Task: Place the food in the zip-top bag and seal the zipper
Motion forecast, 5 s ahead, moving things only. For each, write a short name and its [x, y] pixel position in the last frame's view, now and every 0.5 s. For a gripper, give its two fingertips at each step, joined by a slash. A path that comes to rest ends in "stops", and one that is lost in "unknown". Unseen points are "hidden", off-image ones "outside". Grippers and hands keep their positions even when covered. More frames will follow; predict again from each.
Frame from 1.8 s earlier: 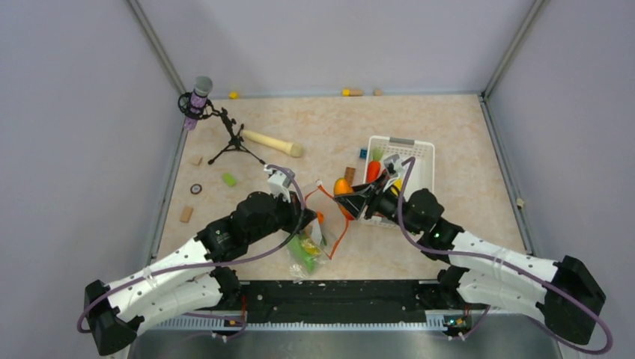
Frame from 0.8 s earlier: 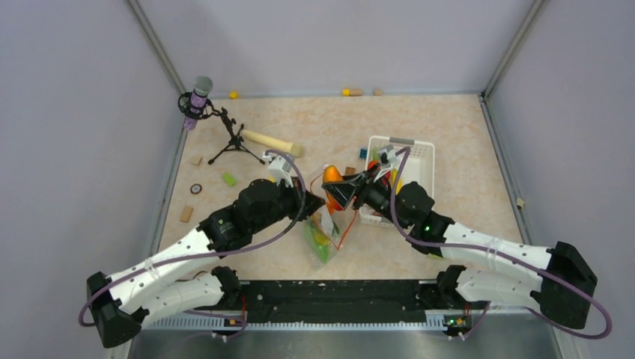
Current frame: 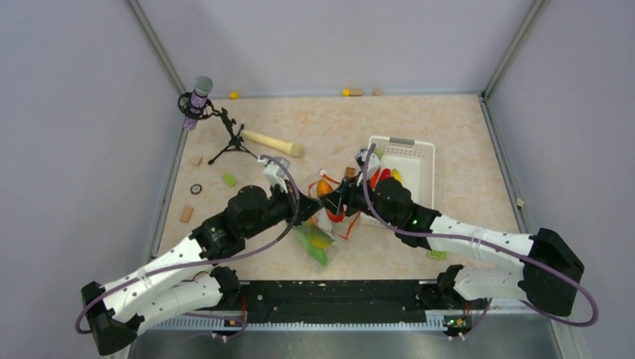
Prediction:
clear zip-top bag with orange zipper: [325, 220] [328, 220] [331, 219] [332, 215] [330, 212] stops
toy carrot with green top: [373, 176] [373, 176] [373, 176] hidden hidden hidden [373, 176] [373, 176] [373, 176] [368, 176] [356, 175]
robot's right gripper: [318, 198]/[328, 193] [315, 201]/[326, 196] [312, 199]/[331, 193] [325, 194]/[347, 183] [358, 178]/[385, 173] [386, 166]/[414, 173] [382, 153]/[400, 158] [376, 152]/[389, 155] [373, 155]/[384, 158] [375, 158]/[381, 160] [403, 136]/[410, 137]

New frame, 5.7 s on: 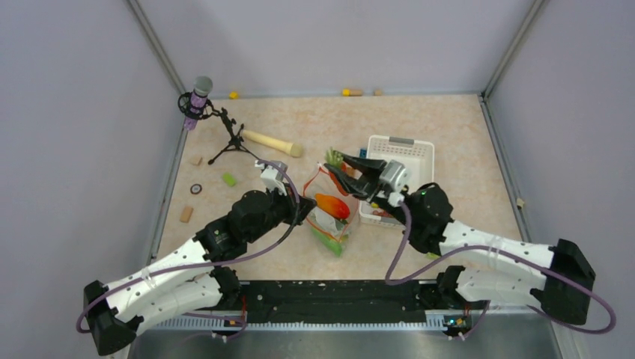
toy carrot with green top: [339, 174] [340, 177] [346, 183] [359, 192] [360, 208] [340, 197] [324, 194] [320, 212] stops
robot's right gripper: [327, 160]/[333, 152] [302, 171]/[307, 162] [321, 179]/[326, 171] [347, 183]/[353, 176] [349, 203]/[354, 195] [324, 190]/[329, 182] [309, 183]/[314, 177] [306, 187]/[317, 176] [311, 183]/[334, 159] [360, 166]/[389, 165] [382, 165]/[408, 170]

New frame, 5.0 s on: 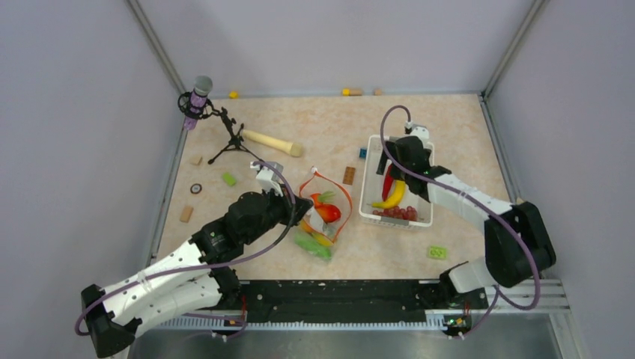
red chili pepper: [389, 182] [389, 182] [388, 182] [393, 177] [399, 171] [371, 182] [333, 204] [325, 206] [324, 205] [326, 217] [326, 221]
robot's right gripper: [382, 165]/[407, 170] [382, 165]/[399, 167] [387, 168]/[399, 169] [390, 168]/[397, 169] [404, 141]/[411, 143] [358, 158]/[364, 155] [311, 180]/[315, 175] [313, 182]/[318, 177] [313, 180]/[318, 175] [302, 192]/[323, 174] [322, 185]/[347, 179]

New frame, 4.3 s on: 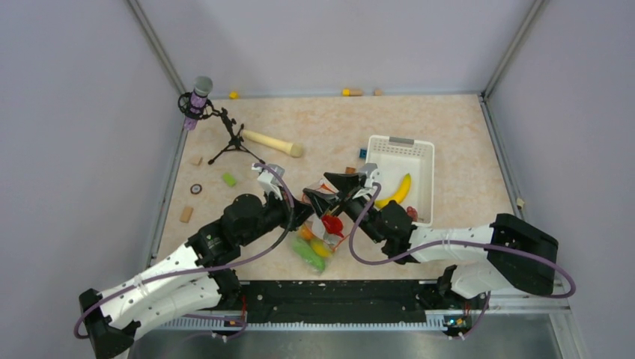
yellow banana: [398, 193] [398, 193] [396, 194] [396, 194] [396, 194] [396, 194] [393, 183] [389, 170] [376, 166] [346, 186] [332, 201]
robot's right gripper: [304, 188]/[323, 173] [308, 195]/[330, 178] [357, 181]/[383, 191] [384, 180]/[410, 195] [379, 182]/[405, 196] [380, 190]/[403, 202] [387, 188]/[394, 192] [402, 164]/[409, 169] [371, 169]/[377, 168] [336, 191]/[342, 186] [331, 198]/[338, 192]

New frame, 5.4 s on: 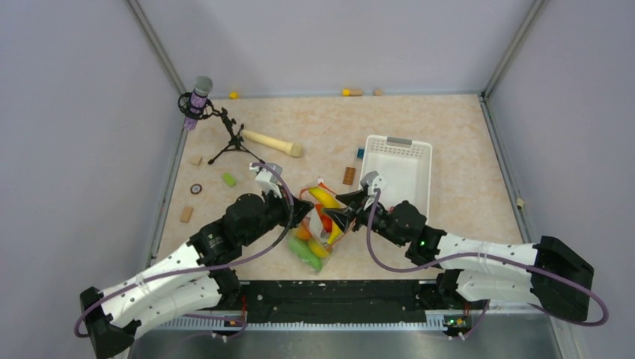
clear zip-top bag with orange zipper: [319, 227] [319, 226] [319, 226] [319, 224] [323, 212] [324, 201] [316, 201] stops
orange-red toy mango: [326, 220] [325, 220] [325, 220] [326, 218] [331, 206] [332, 198] [323, 200] [316, 199] stops
toy carrot with green top: [312, 225] [311, 225] [311, 225] [311, 222] [316, 204] [319, 190] [309, 194] [300, 197] stops
red chili pepper: [323, 218] [322, 218] [322, 218] [323, 217] [324, 208] [323, 202] [315, 202] [309, 202] stops
yellow banana: [331, 209] [330, 211] [330, 211] [329, 211] [321, 212] [314, 213] [305, 211] [296, 205] stops
robot's left gripper: [312, 204]/[312, 204] [311, 203]/[311, 203] [311, 203]/[311, 203] [311, 203]/[311, 203] [298, 195]/[298, 195] [287, 201]/[287, 201] stops
robot's right gripper: [325, 208]/[335, 196] [324, 209]/[335, 196] [337, 197]/[351, 189] [346, 203]/[347, 203] [342, 173]/[343, 173] [338, 177]/[338, 176] [319, 189]/[346, 173] [372, 166]/[403, 167] [380, 199]/[408, 200] [389, 205]/[411, 207] [394, 210]/[409, 211]

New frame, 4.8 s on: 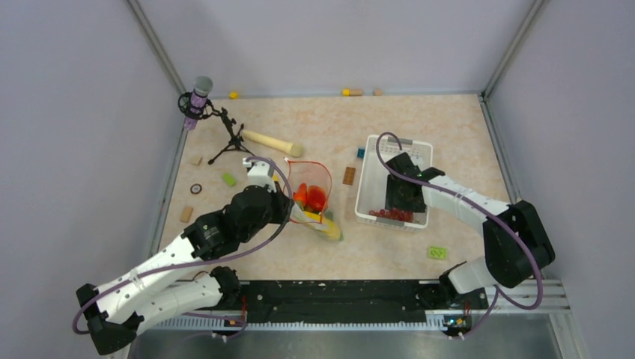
bunch of red grapes: [394, 214] [393, 217] [393, 219] [393, 219] [393, 219] [392, 219] [394, 207] [392, 186] [384, 163] [347, 165] [316, 173]
robot's right gripper: [392, 208]/[412, 210] [397, 209]/[402, 210] [400, 210]/[400, 210] [397, 199]/[403, 200] [398, 216]/[418, 217] [402, 220]/[403, 220] [403, 209]/[404, 209] [411, 180]/[412, 180] [396, 156]/[397, 156] [342, 142]/[342, 141] [319, 167]/[319, 166]

